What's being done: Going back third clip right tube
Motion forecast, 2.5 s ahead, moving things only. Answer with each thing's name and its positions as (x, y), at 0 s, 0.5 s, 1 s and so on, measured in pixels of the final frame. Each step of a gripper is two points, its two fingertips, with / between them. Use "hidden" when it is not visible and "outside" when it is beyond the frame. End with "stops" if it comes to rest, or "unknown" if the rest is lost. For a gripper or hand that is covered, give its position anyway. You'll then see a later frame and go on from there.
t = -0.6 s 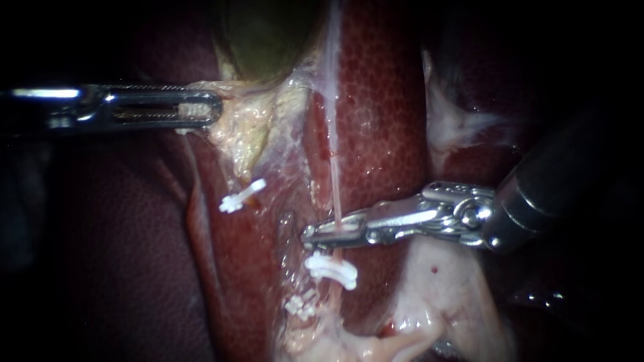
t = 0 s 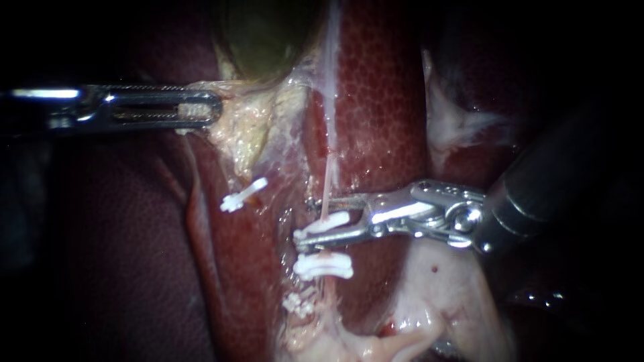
white surgical clip: (243, 195) (245, 196) (246, 197) (248, 198) (272, 202) (291, 205)
green gallbladder with pale neck: (262, 72) (262, 73) (263, 74) (264, 74) (270, 79) (275, 82)
left gripper: (221, 108)/(218, 102) (223, 109)/(220, 103) (225, 110)/(222, 104) (226, 111)/(223, 105) (251, 129)/(248, 123) (271, 144)/(268, 138)
right gripper: (306, 205)/(297, 244) (332, 194)/(328, 241) (359, 183)/(359, 238) (385, 172)/(389, 234) stops

